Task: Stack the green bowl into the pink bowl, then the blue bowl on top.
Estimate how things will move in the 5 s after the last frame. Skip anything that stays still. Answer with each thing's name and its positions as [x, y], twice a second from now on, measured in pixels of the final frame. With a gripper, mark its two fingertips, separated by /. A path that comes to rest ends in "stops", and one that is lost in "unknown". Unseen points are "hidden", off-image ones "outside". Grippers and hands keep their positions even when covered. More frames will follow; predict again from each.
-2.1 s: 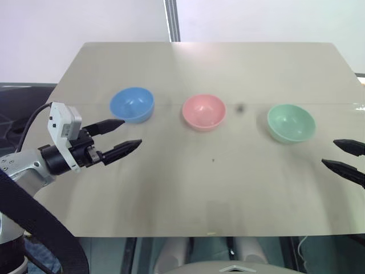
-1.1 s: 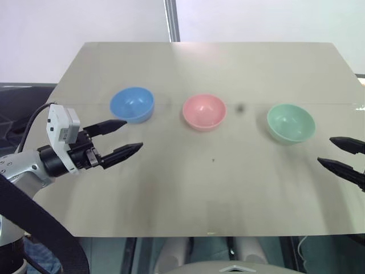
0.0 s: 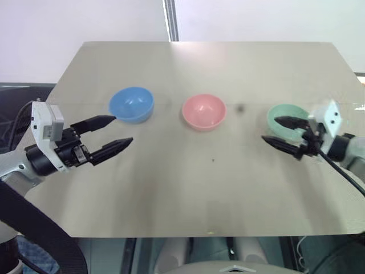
pink bowl: [204, 112] [202, 111] [192, 112] [187, 112] [186, 112] [189, 114] [203, 138] [207, 146] stops
green bowl: [291, 123] [291, 122] [284, 120] [283, 120] [281, 119] [279, 118] [282, 119] [286, 120] stops
blue bowl: [131, 105] [128, 104] [121, 106] [120, 107] [118, 107] [116, 108] [121, 107] [125, 106] stops
left gripper: [116, 117]/[133, 138] [118, 115]/[135, 137] [120, 116]/[135, 138] [120, 118]/[135, 139] [119, 118]/[134, 140] [120, 118]/[135, 141] [125, 117]/[138, 139] [128, 117]/[141, 139] [128, 117]/[141, 139] [128, 117]/[140, 139] [129, 114]/[140, 137]
right gripper: [274, 119]/[261, 136] [228, 114]/[219, 132] [215, 111]/[212, 134] [204, 111]/[203, 132] [196, 116]/[195, 132] [196, 130]/[195, 135] [211, 155]/[209, 160] [212, 156]/[209, 163] [239, 137]/[239, 157] [293, 122]/[285, 136] [284, 131]/[280, 139]

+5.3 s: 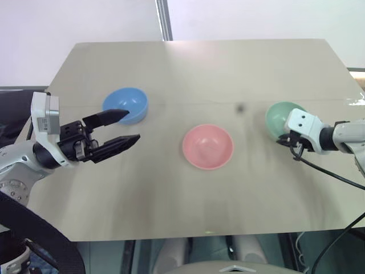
green bowl: [289, 122] [249, 125] [210, 132] [209, 142] stops
blue bowl: [125, 106] [125, 105] [124, 106] [125, 105] [126, 105] [126, 105] [124, 106] [115, 103] [154, 104] [181, 104] [184, 108]
left gripper: [129, 112]/[140, 135] [129, 111]/[140, 135] [132, 112]/[142, 135] [132, 112]/[142, 135] [128, 112]/[142, 133] [116, 105]/[134, 125] [121, 114]/[134, 135] [121, 119]/[125, 122] [154, 115]/[155, 119] [169, 113]/[169, 118] [171, 104]/[167, 121]
right gripper: [278, 136]/[276, 142] [245, 145]/[244, 151] [212, 155]/[213, 160] [212, 133]/[213, 153] [259, 113]/[256, 134] [278, 108]/[272, 128] [278, 104]/[271, 125] [283, 97]/[275, 120] [288, 93]/[280, 118] [290, 93]/[282, 118] [292, 92]/[283, 116]

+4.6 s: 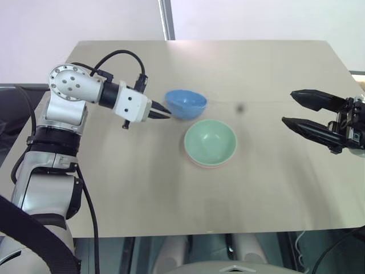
blue bowl: [185, 104] [183, 109] [183, 109] [182, 108] [184, 106] [192, 94] [197, 87] [205, 111] [213, 139] [209, 138] [213, 138]
left gripper: [171, 113]/[171, 118] [171, 102]/[166, 122] [174, 104]/[168, 126] [176, 105]/[169, 129] [177, 109]/[171, 129] [183, 109]/[180, 120] [184, 111]/[183, 114] [188, 133]/[188, 136] [196, 132]/[186, 147] [170, 100]/[169, 116] [128, 136]/[128, 151]
right gripper: [290, 94]/[282, 119] [292, 92]/[283, 116] [292, 91]/[282, 115] [293, 90]/[283, 114] [293, 90]/[283, 114] [293, 91]/[283, 115] [294, 91]/[284, 115] [294, 91]/[284, 114] [295, 91]/[285, 114] [297, 102]/[289, 124] [310, 133]/[306, 155]

